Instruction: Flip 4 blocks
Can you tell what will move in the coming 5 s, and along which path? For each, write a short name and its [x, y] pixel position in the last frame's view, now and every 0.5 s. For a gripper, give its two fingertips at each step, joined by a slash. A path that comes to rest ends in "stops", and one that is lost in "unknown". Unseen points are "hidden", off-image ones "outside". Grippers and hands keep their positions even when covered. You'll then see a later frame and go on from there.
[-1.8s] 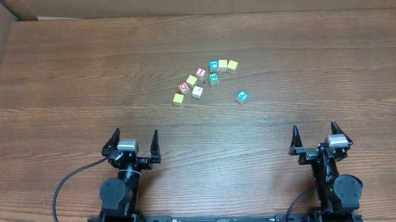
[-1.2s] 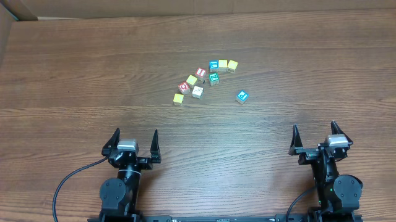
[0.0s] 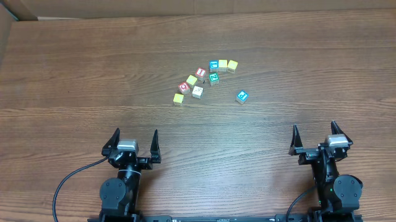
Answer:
robot's left gripper: [120, 130]/[153, 131] [120, 130]/[153, 131] [120, 130]/[153, 131] [120, 130]/[153, 131] [127, 130]/[159, 134] [118, 128]/[154, 134] [134, 111]/[167, 114] [163, 114]/[170, 113] [168, 115]/[168, 115] [163, 115]/[165, 114] [148, 90]/[150, 89]

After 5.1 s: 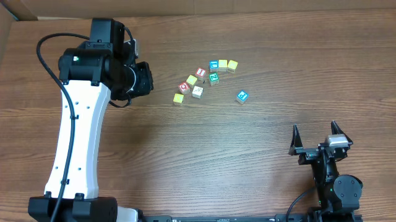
robot's left gripper: [146, 88]/[149, 87] [149, 85]/[158, 82] [149, 80]/[156, 78] [149, 81]/[156, 79] [152, 82]/[153, 81] [165, 88]/[167, 88] [155, 91]/[183, 88] [154, 92]/[184, 89] [151, 83]/[179, 79] [148, 64]/[179, 60] [158, 70]/[181, 68]

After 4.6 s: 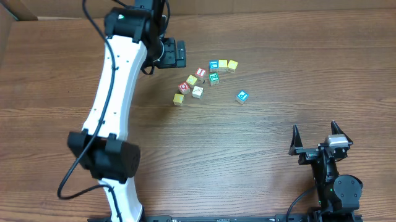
robot's left gripper: [149, 66]/[181, 63] [160, 67]/[181, 66] [163, 80]/[179, 79] [168, 91]/[182, 90] [171, 96]/[185, 96] [172, 94]/[186, 96] [173, 98]/[186, 101] [175, 97]/[185, 99] [176, 97]/[184, 99] [178, 98]/[181, 99] [176, 105]/[179, 105]

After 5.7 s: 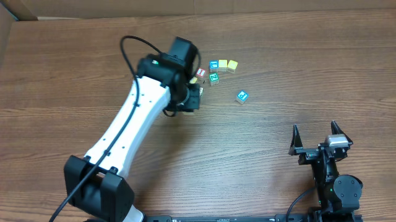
yellow block: [188, 107] hidden hidden hidden hidden [197, 141] stops
robot's left gripper: [185, 106]/[190, 106] [202, 118]/[207, 118] [201, 131]/[205, 131] [197, 133]/[202, 133] [197, 132]/[202, 132] [194, 136]/[202, 135] [187, 135]/[198, 134] [181, 95]/[196, 92] [188, 108]/[199, 108] [178, 126]/[178, 126] [180, 132]/[180, 132]

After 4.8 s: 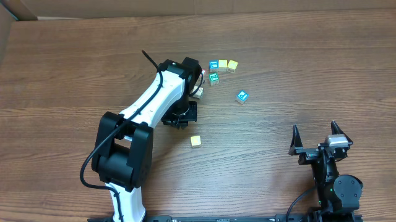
robot's left gripper: [180, 128]/[181, 128] [181, 141]/[181, 141] [187, 139]/[187, 139] [188, 139]/[188, 139] [185, 119]/[186, 119] [188, 77]/[198, 75] [192, 69]/[201, 69] [197, 84]/[206, 85] [196, 84]/[204, 85] [195, 85]/[202, 85] [195, 89]/[202, 89]

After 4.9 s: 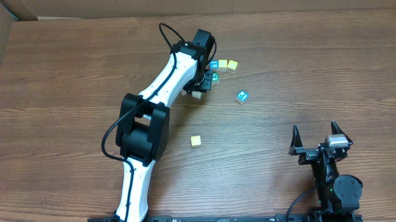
white block: [197, 93] [197, 94] [196, 96] [187, 108] [177, 123] [170, 136] [175, 142] [177, 146] stops
robot's left gripper: [195, 88]/[202, 89] [194, 91]/[201, 92] [195, 92]/[200, 93] [184, 97]/[189, 97] [166, 112]/[171, 112] [165, 138]/[170, 139] [173, 141]/[177, 141] [173, 145]/[179, 145] [167, 142]/[178, 140] [159, 134]/[159, 134] [161, 148]/[161, 148]

